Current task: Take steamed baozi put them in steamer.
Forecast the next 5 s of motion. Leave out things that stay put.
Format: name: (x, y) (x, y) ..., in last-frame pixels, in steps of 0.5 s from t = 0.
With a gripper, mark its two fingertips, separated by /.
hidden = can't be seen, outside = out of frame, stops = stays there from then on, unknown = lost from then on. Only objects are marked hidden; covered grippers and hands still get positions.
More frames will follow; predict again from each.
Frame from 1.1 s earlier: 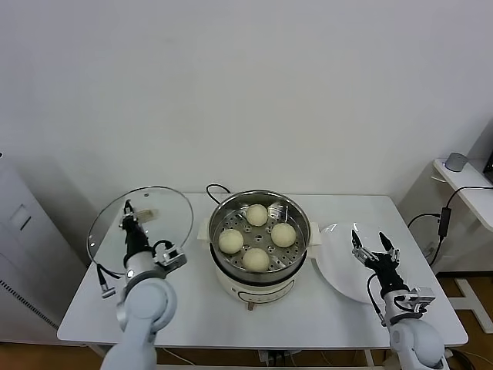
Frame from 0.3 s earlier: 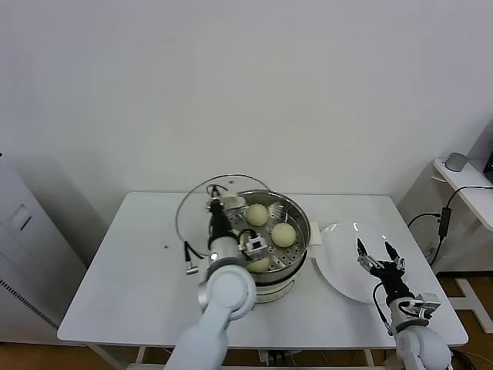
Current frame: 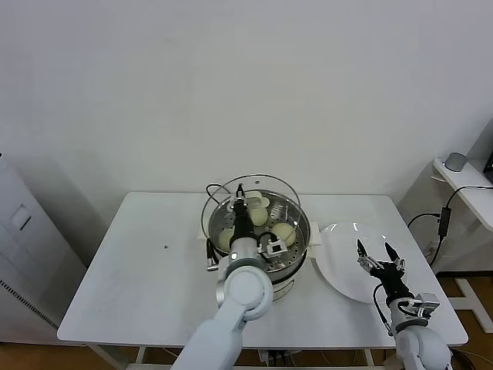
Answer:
glass lid with cream handle: (251, 219) (261, 225) (260, 229) stops
robot's left gripper: (237, 187)/(237, 189) (252, 194)/(253, 195) (252, 198)/(252, 200) (251, 202)/(252, 204) (251, 202)/(251, 204) (253, 203)/(253, 205) (256, 200)/(256, 212) (252, 196)/(256, 220) (212, 194)/(227, 217) (132, 240)/(163, 253) (134, 254)/(168, 260)
robot's right gripper: (388, 245)/(363, 241) (386, 245)/(361, 241) (386, 246)/(360, 242) (385, 247)/(360, 243) (385, 247)/(359, 243) (385, 248)/(360, 243) (385, 247)/(359, 243) (383, 247)/(358, 243) (376, 247)/(351, 244) (370, 252)/(344, 250) (368, 263)/(342, 261)

